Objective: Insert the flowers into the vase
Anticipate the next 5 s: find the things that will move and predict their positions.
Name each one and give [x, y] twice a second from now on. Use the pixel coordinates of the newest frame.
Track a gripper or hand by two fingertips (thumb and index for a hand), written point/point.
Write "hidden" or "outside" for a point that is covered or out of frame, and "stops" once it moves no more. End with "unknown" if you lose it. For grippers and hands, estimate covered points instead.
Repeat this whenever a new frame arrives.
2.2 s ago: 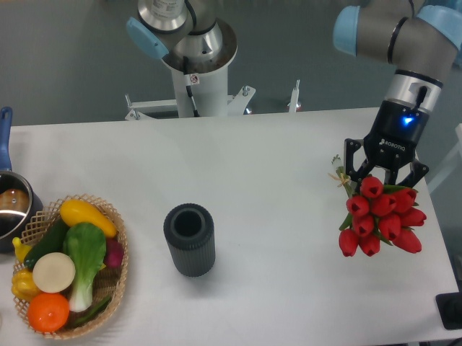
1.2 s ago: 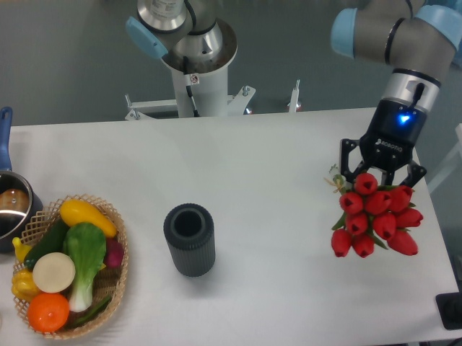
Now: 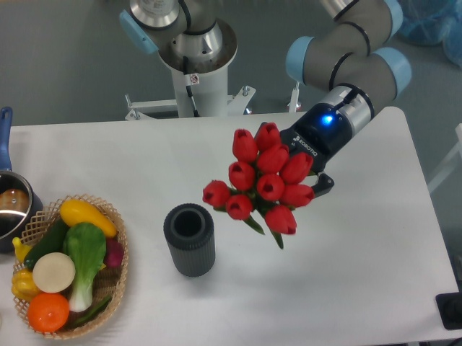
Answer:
red tulip bouquet: [261, 182] [250, 151] [240, 139] [230, 131] [218, 132] [202, 146] [192, 160] [190, 169] [190, 175] [191, 183] [193, 188]
gripper: [261, 210]/[238, 188] [249, 181]/[228, 161] [239, 170]/[218, 149] [232, 166]/[211, 147] [225, 165]/[205, 146] [204, 186]/[186, 166] [198, 193]/[181, 173] [195, 197]/[179, 178] [196, 202]/[179, 184] [196, 208]/[180, 190] [199, 214]/[183, 196]

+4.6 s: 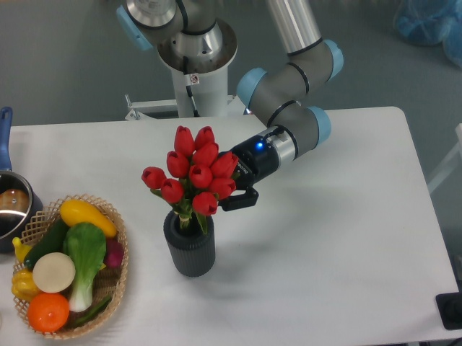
red tulip bouquet: [191, 184] [193, 188] [195, 193] [198, 197] [198, 200] [199, 202] [199, 205] [199, 207] [199, 208] [200, 211] [197, 216]
gripper: [196, 209]/[180, 190] [199, 214]/[183, 196] [203, 218]/[186, 199] [203, 221]/[187, 204] [203, 222]/[187, 205] [203, 224]/[187, 207] [203, 227]/[188, 210] [204, 229]/[188, 212] [204, 229]/[188, 211] [205, 229]/[187, 209] [216, 232]/[187, 200]

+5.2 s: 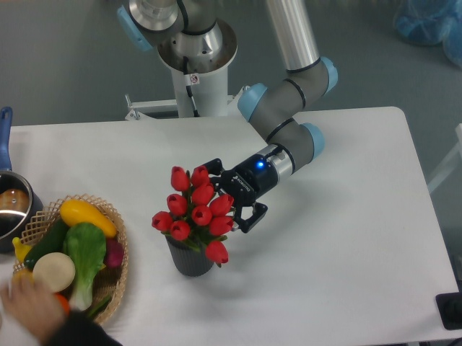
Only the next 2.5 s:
yellow banana: [42, 265] hidden hidden hidden hidden [266, 303]
human hand: [4, 297]/[14, 278] [2, 249]/[13, 232] [1, 249]/[6, 231] outside outside [270, 337]/[292, 331]
gripper: [216, 231]/[186, 198] [215, 223]/[184, 190] [228, 219]/[196, 188] [254, 210]/[220, 183] [320, 194]/[281, 174] [353, 160]/[318, 141]

